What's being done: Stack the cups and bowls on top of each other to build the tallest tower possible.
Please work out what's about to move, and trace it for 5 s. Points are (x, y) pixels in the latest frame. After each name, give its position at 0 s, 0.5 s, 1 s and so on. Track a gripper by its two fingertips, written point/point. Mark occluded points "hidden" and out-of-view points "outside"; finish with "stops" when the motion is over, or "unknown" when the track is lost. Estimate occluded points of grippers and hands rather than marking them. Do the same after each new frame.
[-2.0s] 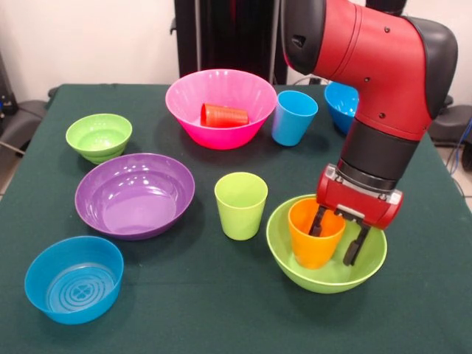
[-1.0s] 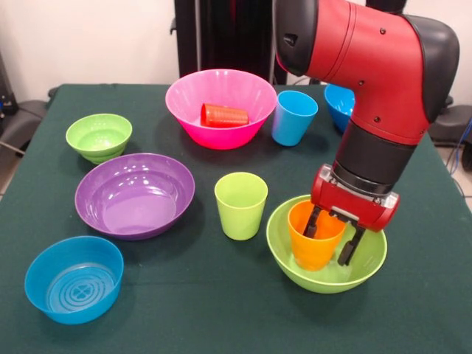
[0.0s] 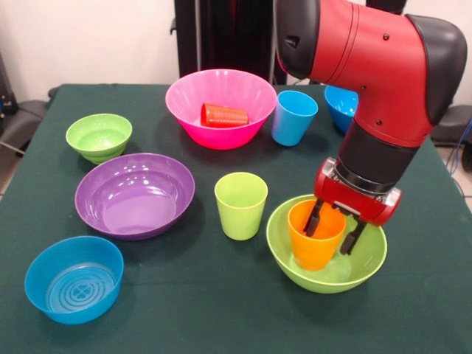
gripper: (340, 252)/(313, 238) (349, 252)/(322, 238) (353, 249)/(326, 235) (355, 249)/(328, 235) (353, 241)/(326, 226) (357, 244)/(329, 229) (368, 237)/(339, 222) (369, 219)/(339, 203) (375, 173)/(342, 157) (367, 111)/(336, 97) (348, 125)/(318, 115)

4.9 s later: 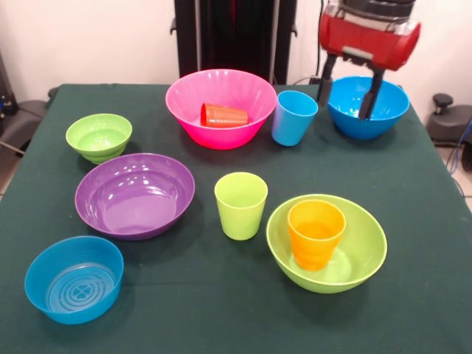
gripper: (357, 119)/(327, 109) (336, 127)/(307, 118) (369, 116)/(341, 107) (387, 110)/(358, 102) (361, 94)/(334, 83) (325, 71)/(302, 56) (311, 66)/(290, 49) (308, 68)/(288, 51) (326, 80)/(305, 64) (352, 102)/(330, 89) (368, 110)/(345, 98)

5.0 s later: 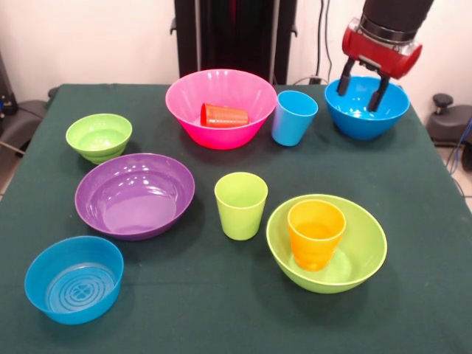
gripper: (368, 110)/(345, 98) (379, 111)/(357, 99) (382, 114)/(360, 103) (382, 119)/(360, 109) (383, 120)/(360, 110) (383, 120)/(360, 111) (378, 120)/(355, 111) (367, 121)/(344, 111) (361, 122)/(338, 112) (355, 118)/(333, 107) (351, 117)/(329, 106)

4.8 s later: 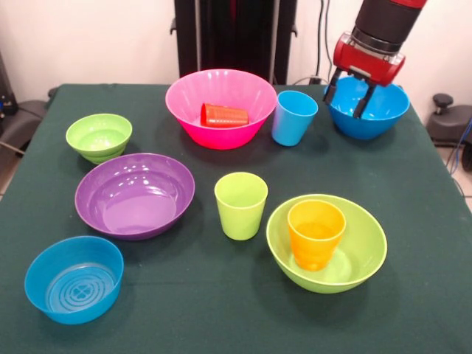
gripper: (353, 117)/(331, 106) (349, 117)/(327, 106) (341, 115)/(320, 104) (341, 114)/(320, 103) (339, 110)/(318, 99) (346, 116)/(325, 105) (365, 115)/(345, 105) (375, 111)/(355, 102) (377, 112)/(356, 103) (366, 104)/(349, 93) (349, 104)/(333, 91)

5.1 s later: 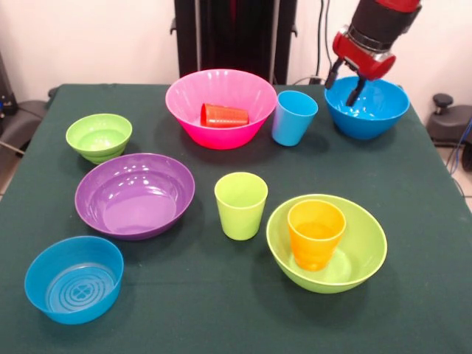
gripper: (346, 104)/(330, 91) (326, 108)/(311, 95) (321, 109)/(306, 95) (319, 108)/(304, 94) (323, 107)/(308, 93) (335, 95)/(319, 82) (349, 95)/(332, 82) (352, 111)/(335, 99) (347, 114)/(330, 102) (346, 114)/(329, 102) (351, 113)/(334, 102)

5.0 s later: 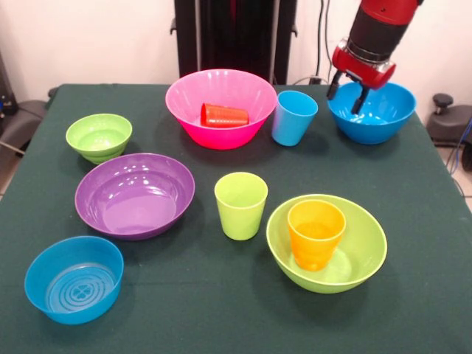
glossy blue bowl: (371, 112) (380, 112) (386, 111) (386, 111) (386, 111) (386, 111) (386, 111) (386, 111) (386, 111) (377, 111) (375, 110)
gripper: (351, 113)/(334, 102) (360, 114)/(343, 104) (383, 112)/(365, 104) (404, 106)/(384, 99) (414, 100)/(393, 93) (420, 97)/(398, 92) (423, 101)/(401, 95) (406, 115)/(385, 108) (380, 122)/(361, 113) (364, 123)/(345, 114) (362, 123)/(343, 113)

